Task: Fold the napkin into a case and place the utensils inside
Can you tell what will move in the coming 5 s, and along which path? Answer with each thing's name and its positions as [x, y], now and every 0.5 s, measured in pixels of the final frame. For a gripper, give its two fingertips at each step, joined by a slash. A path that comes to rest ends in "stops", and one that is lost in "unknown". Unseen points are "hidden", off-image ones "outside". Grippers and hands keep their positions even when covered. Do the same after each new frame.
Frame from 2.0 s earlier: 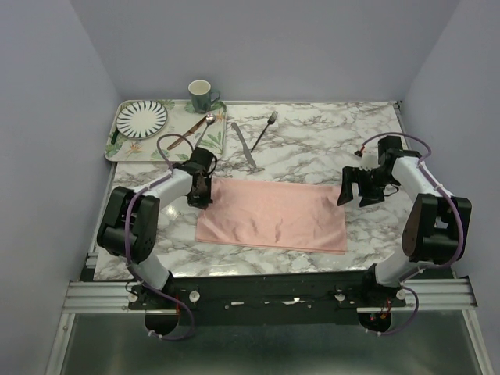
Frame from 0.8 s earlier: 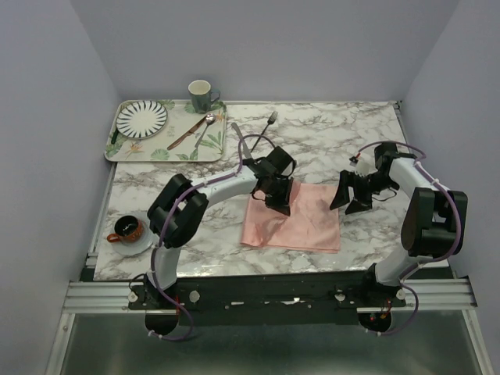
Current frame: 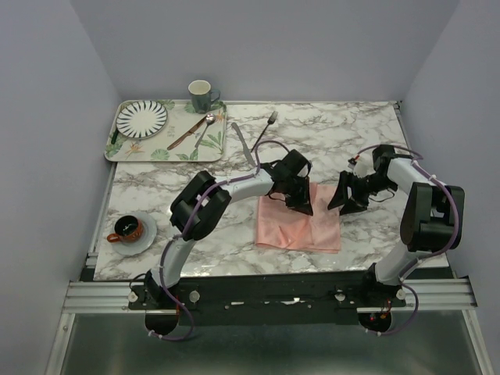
pink cloth napkin: [298, 216] [298, 216] [298, 216] [303, 211] [307, 203] [307, 197] stops
robot's left gripper: [312, 214]/[312, 214] [283, 198]/[292, 204] [258, 251]/[258, 256] [259, 246]/[259, 249] [258, 193]/[259, 197] [258, 186]/[260, 194] [283, 201]/[285, 212] [291, 201]/[294, 213] [295, 206]/[298, 218] [299, 206]/[303, 218] [299, 208]/[302, 219]
robot's right gripper: [329, 207]/[340, 213] [335, 183]/[347, 185] [317, 177]/[330, 179] [313, 179]/[327, 180] [324, 178]/[338, 180] [329, 188]/[339, 189] [334, 188]/[342, 189] [334, 188]/[340, 189] stops

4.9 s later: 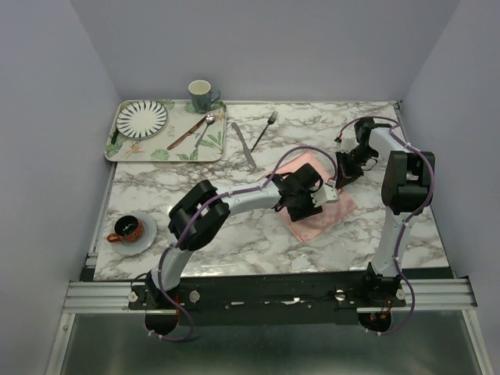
pink cloth napkin: [307, 197] [307, 197] [307, 197] [307, 197] [307, 197] [310, 201] [313, 207] [315, 211] [300, 198] [295, 196] [295, 199]
robot's left gripper: [299, 207]/[303, 219] [298, 208]/[301, 221] [299, 213]/[300, 218] [299, 215]/[299, 215] [300, 213]/[300, 213] [306, 216]/[306, 216] [308, 222]/[308, 222] [303, 228]/[303, 228] [281, 208]/[281, 208] [279, 203]/[279, 203] [277, 205]/[277, 205]
robot's right gripper: [337, 188]/[337, 188] [337, 188]/[337, 188] [337, 188]/[337, 188] [337, 187]/[337, 187] [337, 186]/[337, 186] [341, 186]/[341, 186] [345, 190]/[345, 190] [345, 201]/[345, 201] [328, 201]/[328, 201] [325, 190]/[325, 190] [327, 203]/[327, 203]

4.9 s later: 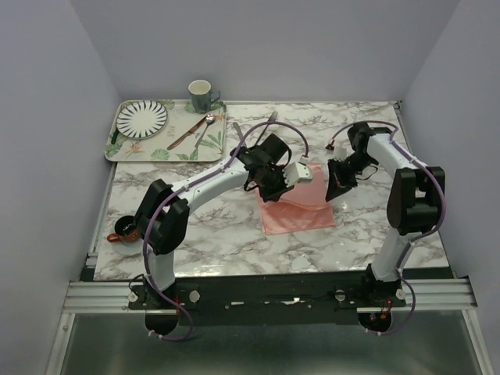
robot's left gripper: [278, 201]/[278, 201] [278, 222]/[278, 222] [280, 223]/[280, 223] [282, 226]/[282, 226] [279, 222]/[281, 233] [264, 173]/[277, 190] [248, 152]/[264, 163] [252, 141]/[267, 154] [254, 107]/[270, 122] [274, 128]/[286, 132] [290, 166]/[299, 157]
robot's right gripper: [327, 199]/[327, 199] [328, 210]/[328, 210] [330, 211]/[330, 211] [333, 216]/[333, 216] [332, 216]/[338, 216] [329, 216]/[336, 216] [332, 222]/[333, 222] [330, 228]/[334, 228] [327, 171]/[344, 163] [304, 128]/[315, 125] [290, 162]/[297, 172]

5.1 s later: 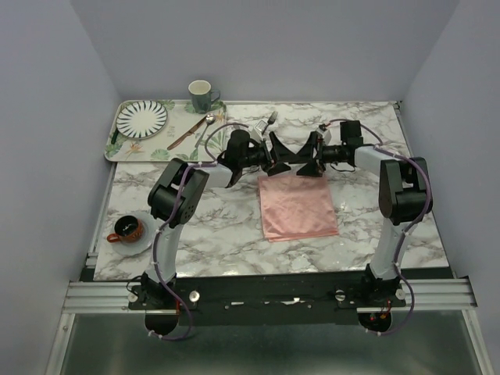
robot's left gripper: [290, 167]/[299, 158] [286, 171]/[294, 160] [278, 176]/[287, 164] [273, 176]/[284, 163] [271, 176]/[283, 163] [272, 174]/[284, 162] [274, 173]/[288, 163] [269, 178]/[283, 169] [255, 184]/[271, 178] [239, 166]/[258, 176] [236, 172]/[249, 191]
robot's right gripper: [289, 162]/[296, 173] [289, 164]/[295, 176] [296, 166]/[301, 179] [297, 166]/[301, 180] [301, 165]/[306, 180] [305, 176]/[311, 189] [304, 207]/[312, 221] [306, 211]/[315, 222] [314, 201]/[324, 204] [326, 219]/[337, 220] [331, 224]/[333, 224]

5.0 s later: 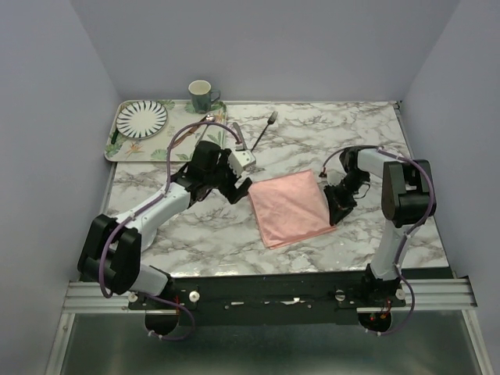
pink cloth napkin: [291, 208] [283, 206] [282, 205] [282, 205] [279, 208] [276, 213] stops
robot's left gripper: [236, 174]/[248, 193] [250, 226]/[248, 236] [262, 236]/[258, 245] [265, 237]/[264, 239] [259, 246]/[259, 246] [274, 215]/[274, 215] [281, 200]/[281, 200] [281, 184]/[281, 184] [283, 177]/[283, 177] [283, 174]/[283, 177] [259, 151]/[267, 161]
robot's right gripper: [331, 224]/[332, 224] [322, 219]/[323, 219] [323, 221]/[324, 221] [323, 221]/[324, 221] [318, 226]/[318, 226] [312, 215]/[318, 211] [315, 203]/[322, 201] [315, 204]/[321, 202] [315, 206]/[320, 204] [316, 209]/[321, 207] [307, 202]/[312, 201]

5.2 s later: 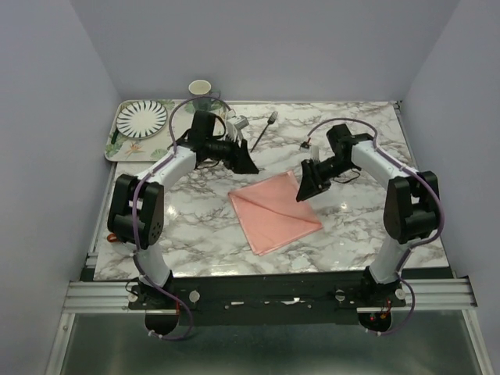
robot's left gripper: [252, 165]/[259, 171] [255, 191]/[261, 190] [255, 195]/[261, 194] [256, 194]/[262, 192] [257, 194]/[262, 191] [256, 194]/[262, 192] [255, 194]/[261, 191] [255, 193]/[261, 191] [268, 191]/[272, 192] [279, 207]/[281, 207] [271, 205]/[274, 204]
robot's right gripper: [297, 199]/[301, 199] [274, 204]/[278, 206] [271, 207]/[275, 208] [271, 207]/[275, 209] [268, 211]/[273, 213] [277, 222]/[281, 226] [286, 223]/[289, 228] [290, 222]/[293, 227] [293, 211]/[294, 212] [299, 218]/[300, 218] [303, 219]/[304, 219]

